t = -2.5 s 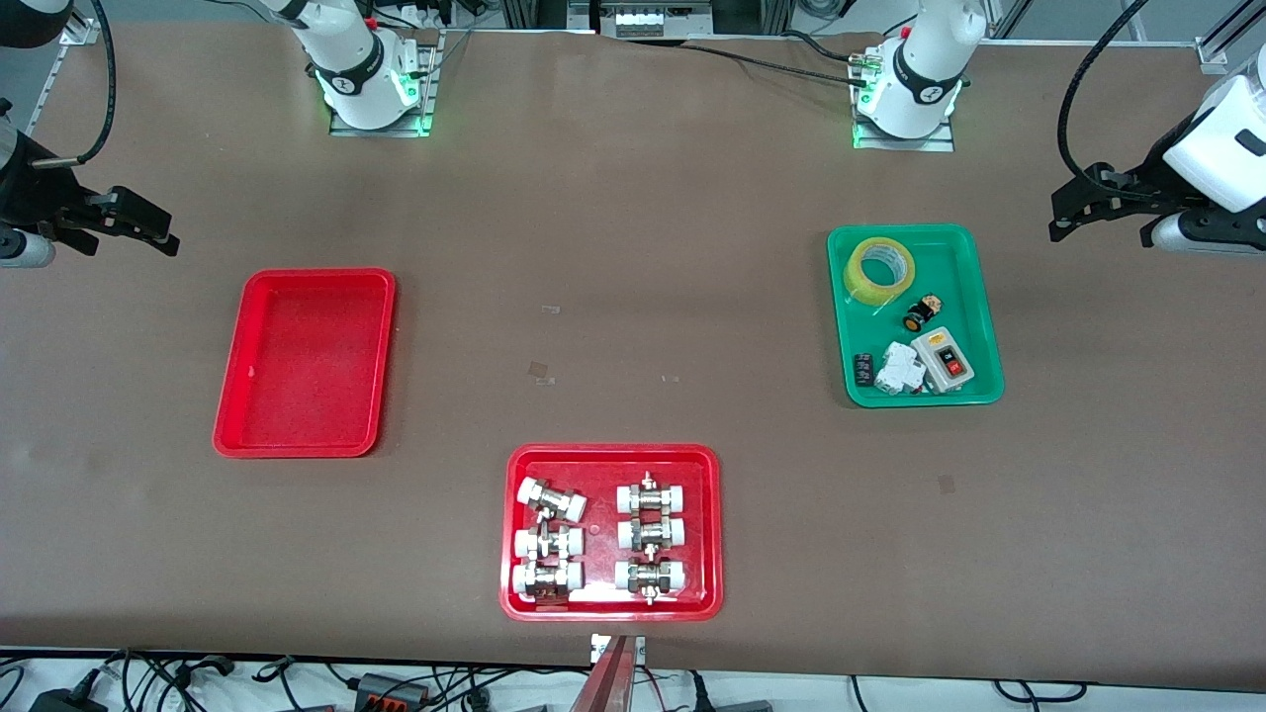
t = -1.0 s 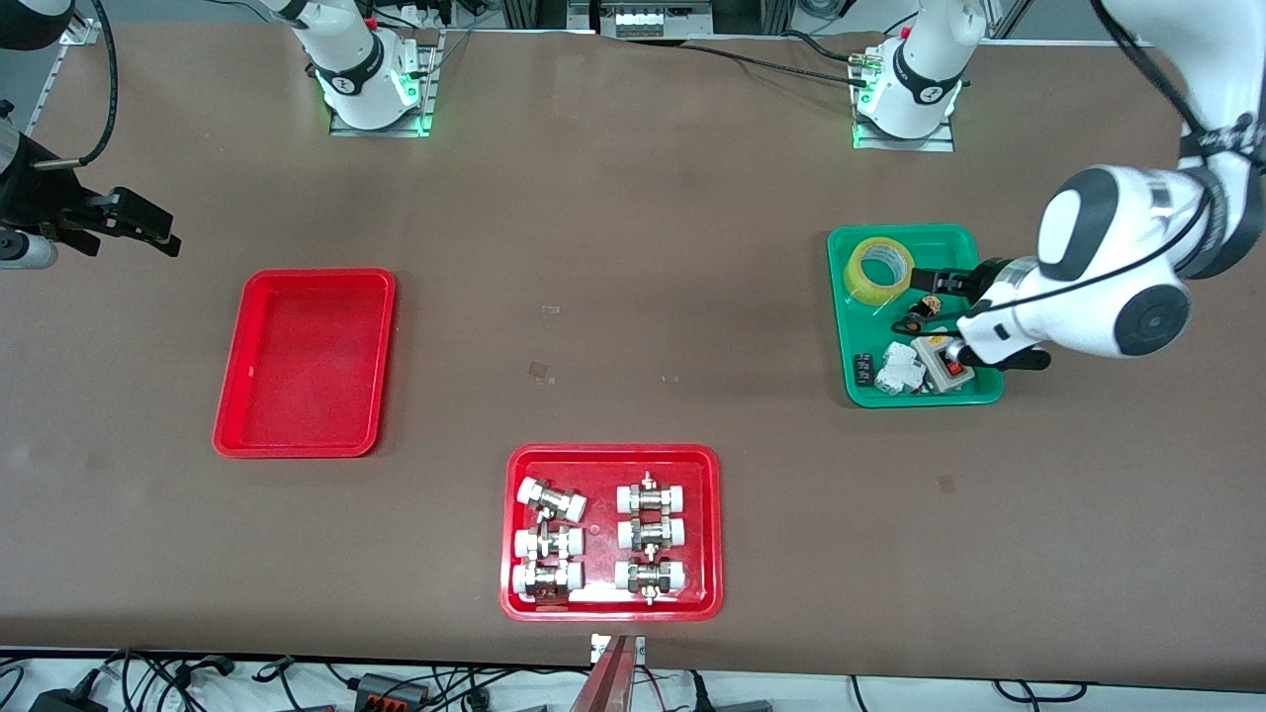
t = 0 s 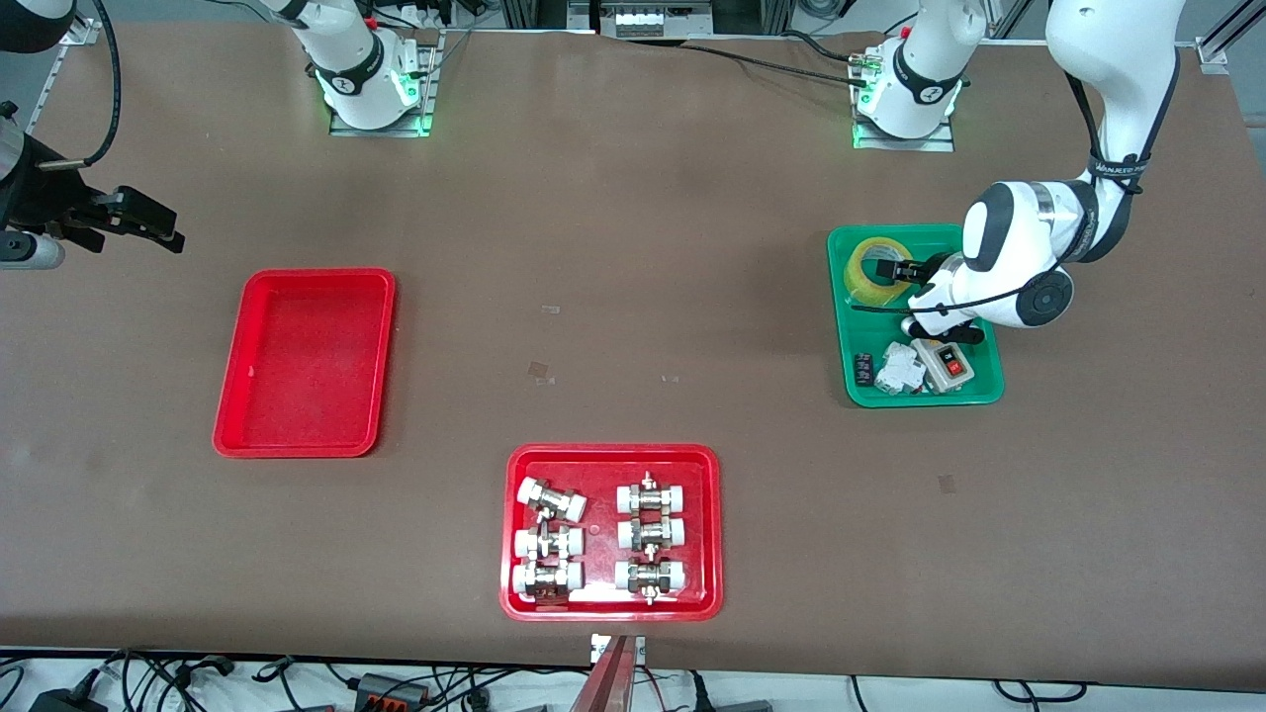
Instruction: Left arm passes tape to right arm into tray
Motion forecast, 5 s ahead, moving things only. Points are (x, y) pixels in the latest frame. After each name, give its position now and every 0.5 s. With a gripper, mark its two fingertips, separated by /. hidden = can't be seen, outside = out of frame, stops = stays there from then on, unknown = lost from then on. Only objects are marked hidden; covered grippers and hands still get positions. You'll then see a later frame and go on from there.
yellow tape roll: (878, 269) (878, 269) (882, 265) (859, 252) (816, 233) (712, 177) (641, 192) (625, 206) stops
robot's left gripper: (881, 268)/(928, 273) (890, 266)/(914, 270) (904, 268)/(914, 271) (911, 268)/(922, 272) (837, 235)/(849, 239) (742, 181)/(754, 188) (668, 193)/(682, 197) (655, 203)/(669, 206) stops
robot's right gripper: (103, 245)/(177, 246) (103, 244)/(177, 245) (104, 243)/(178, 244) (104, 243)/(178, 244) (109, 244)/(183, 244) (198, 270)/(263, 264) (334, 273)/(388, 251) (463, 252)/(512, 222) (565, 216)/(622, 186) (567, 232)/(624, 208) (579, 228)/(633, 205)

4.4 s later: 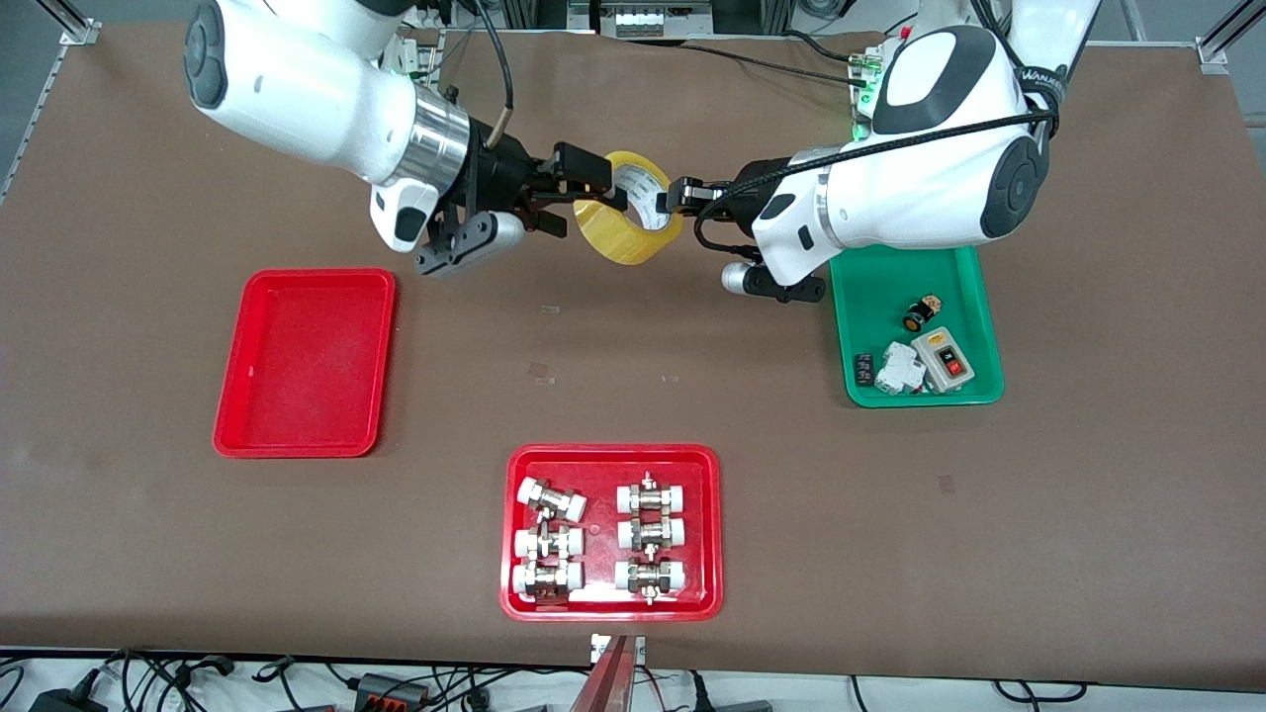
yellow tape roll: (627, 208) (627, 208) (627, 208) (627, 208) (627, 215) (599, 255) (453, 357) (330, 363) (316, 357) stops
robot's left gripper: (656, 204)/(670, 207) (657, 205)/(670, 208) (657, 205)/(670, 208) (657, 205)/(670, 208) (655, 204)/(686, 211) (752, 206)/(814, 217) (884, 208)/(955, 225) (948, 211)/(1026, 226) (1035, 225)/(1114, 238) (1093, 251)/(1177, 262) (1132, 239)/(1221, 245)
robot's right gripper: (566, 230)/(623, 205) (579, 229)/(633, 205) (581, 228)/(633, 206) (597, 225)/(629, 211) (596, 228)/(627, 215) (574, 258)/(605, 248) (418, 364)/(436, 369) (301, 362)/(309, 363) (295, 357)/(299, 353) stops

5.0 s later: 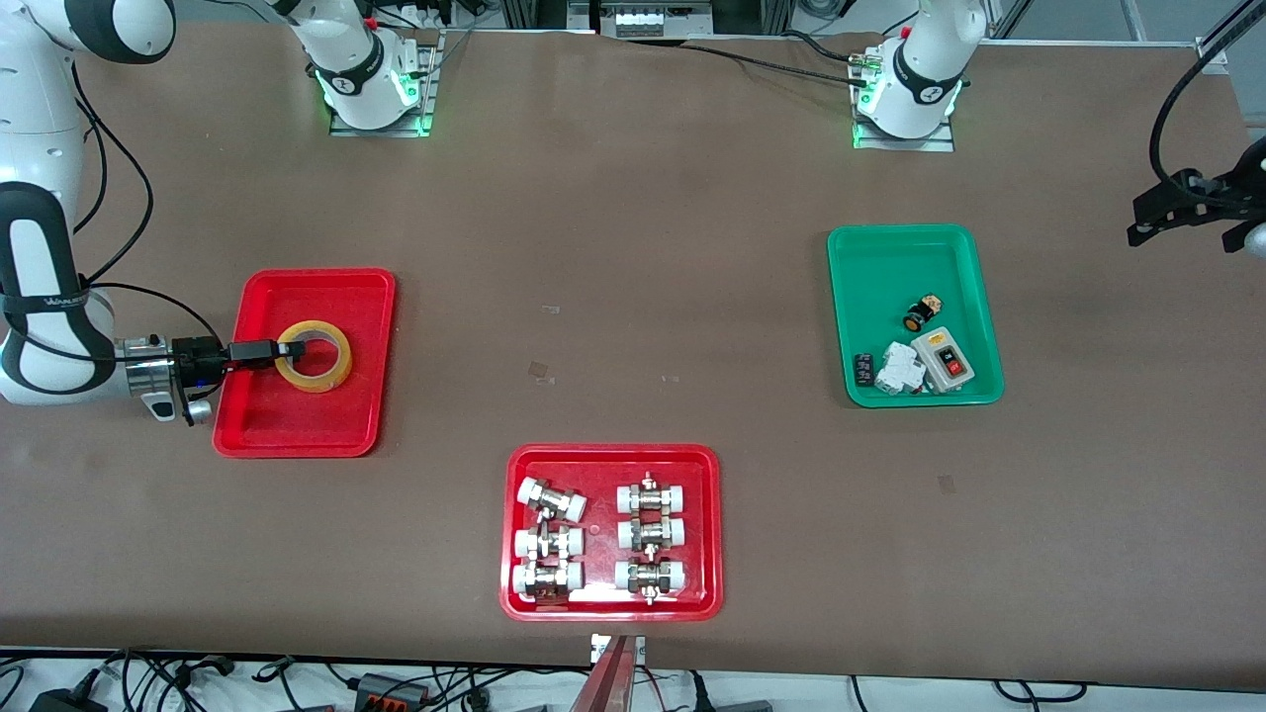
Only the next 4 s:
robot's left gripper: (1132, 239)/(1221, 245) (1108, 214)/(1198, 221) (1096, 225)/(1182, 227) (1093, 232)/(1176, 234) stops
robot's right gripper: (298, 355)/(304, 347) (251, 366)/(279, 350) (145, 349)/(202, 345) (93, 341)/(164, 339) (85, 346)/(159, 348) (61, 342)/(140, 345) (66, 312)/(144, 316) (84, 266)/(160, 269) (86, 266)/(162, 269)

